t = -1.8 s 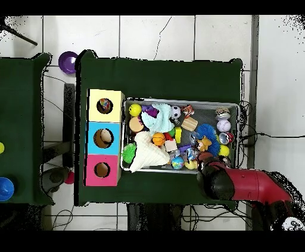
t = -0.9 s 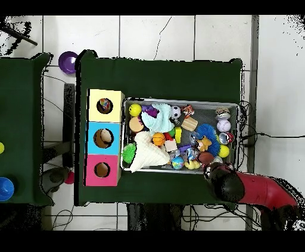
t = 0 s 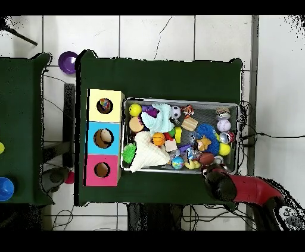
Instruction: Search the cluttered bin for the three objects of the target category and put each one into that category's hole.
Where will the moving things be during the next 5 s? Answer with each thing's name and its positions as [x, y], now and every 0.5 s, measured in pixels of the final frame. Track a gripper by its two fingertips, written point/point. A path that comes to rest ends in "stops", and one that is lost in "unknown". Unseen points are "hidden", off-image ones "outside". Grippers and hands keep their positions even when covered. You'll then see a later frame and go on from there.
brown toy football: [206, 158] [213, 161] [212, 158] [211, 155] [210, 155] [209, 155] [209, 155] [207, 154] [200, 149] [192, 143] [191, 141]
yellow ball: [224, 149] [226, 147] [227, 146] [228, 146] [228, 145] [228, 145] [228, 145] [228, 144] [227, 146] [221, 154] [211, 155]
blue spiky toy: [209, 139] [209, 138] [208, 137] [208, 136] [208, 136] [208, 136] [208, 136] [208, 135] [204, 133] [199, 130] [199, 130]
small tan plush animal: [203, 144] [203, 144] [203, 142] [203, 141] [203, 141] [203, 141] [203, 141] [202, 140] [199, 130] [196, 116] [197, 115]
shiny silver capsule: [227, 137] [227, 135] [228, 132] [228, 130] [228, 130] [228, 129] [228, 129] [229, 129] [228, 131] [225, 138] [224, 141]
clear plastic capsule: [218, 161] [225, 160] [224, 158] [224, 156] [224, 156] [224, 156] [223, 156] [222, 154] [214, 151] [203, 148] [202, 148]
robot gripper: [204, 166]/[222, 164] [213, 168]/[228, 162] [214, 167]/[228, 160] [215, 166]/[228, 158] [215, 165]/[227, 157] [216, 165]/[227, 156] [216, 165]/[227, 156] [214, 163]/[225, 154] [206, 161]/[217, 152] [193, 159]/[206, 150] [190, 158]/[203, 149]

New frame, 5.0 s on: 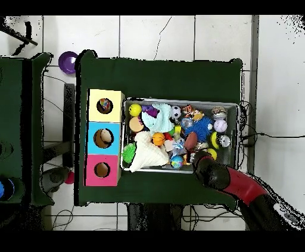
multicolored patterned bundle: hidden hidden hidden [183, 146] [183, 146] [186, 146] [189, 149] stops
brown toy football: [191, 141] [192, 141] [187, 137] [183, 134] [183, 134] [184, 134] stops
yellow ball: [211, 155] [208, 155] [208, 156] [208, 159] [216, 161] [221, 161] [222, 161] [222, 161] [222, 159] stops
globe ball: [177, 162] [177, 162] [178, 161] [179, 160] [180, 161] [182, 162] stops
clear plastic capsule: [202, 148] [202, 148] [201, 150] [201, 152] [204, 156] [207, 158] [209, 159] hidden [206, 159] stops
robot gripper: [190, 158]/[203, 149] [190, 158]/[203, 149] [183, 158]/[196, 149] [177, 157]/[191, 148] [177, 158]/[191, 149] [182, 158]/[196, 151] [188, 160]/[202, 154] [196, 162]/[210, 156] [199, 165]/[212, 158] stops

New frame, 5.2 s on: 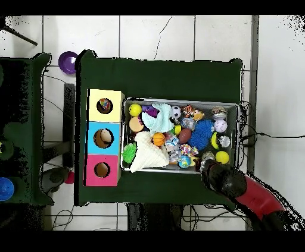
robot gripper: [198, 165]/[209, 157] [194, 160]/[206, 153] [190, 160]/[201, 152] [187, 161]/[198, 153] [185, 160]/[196, 152] [184, 157]/[195, 149] [186, 156]/[197, 148] [189, 159]/[199, 151] [191, 161]/[202, 153] [192, 160]/[202, 152] [189, 159]/[200, 151]

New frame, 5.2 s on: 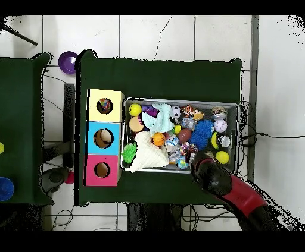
multicolored patterned bundle: [190, 149] [189, 149] [189, 149] [189, 149] [191, 150] [194, 151] [196, 152] [197, 151] [196, 151] [193, 150] [189, 147]
robot gripper: [188, 158]/[199, 150] [185, 158]/[196, 150] [185, 158]/[196, 150] [186, 158]/[197, 150] [190, 159]/[201, 151] [193, 161]/[204, 153] [194, 161]/[204, 153] [195, 160]/[204, 153] [194, 160]/[203, 153] [190, 159]/[199, 152] [185, 156]/[194, 149]

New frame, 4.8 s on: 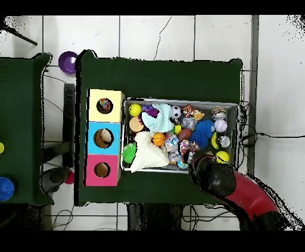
multicolored patterned bundle: [189, 147] [186, 146] [174, 141] [157, 139] [147, 138] [141, 133] [134, 125] [130, 119] [125, 115] [119, 112] [115, 111]
robot gripper: [185, 157]/[194, 149] [182, 155]/[191, 147] [169, 150]/[179, 143] [149, 148]/[161, 142] [139, 146]/[152, 141] [133, 140]/[146, 135] [125, 130]/[139, 126] [121, 124]/[134, 121] [117, 118]/[130, 116] [111, 114]/[124, 113] [107, 112]/[120, 112]

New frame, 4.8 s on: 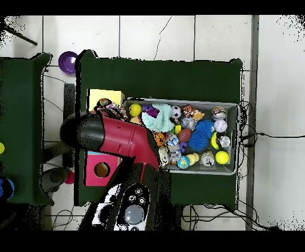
multicolored patterned bundle: [116, 111] [114, 112] [114, 114] [112, 115] [112, 113] [111, 106] [111, 104] [111, 104] [110, 104] hidden hidden
robot gripper: [108, 111]/[121, 112] [106, 112]/[119, 113] [106, 113]/[119, 116] [104, 113]/[117, 118] [104, 110]/[116, 117] [103, 103]/[115, 111] [103, 101]/[114, 108] [103, 101]/[114, 108] [103, 102]/[114, 109] [101, 103]/[115, 109] [100, 104]/[116, 110]

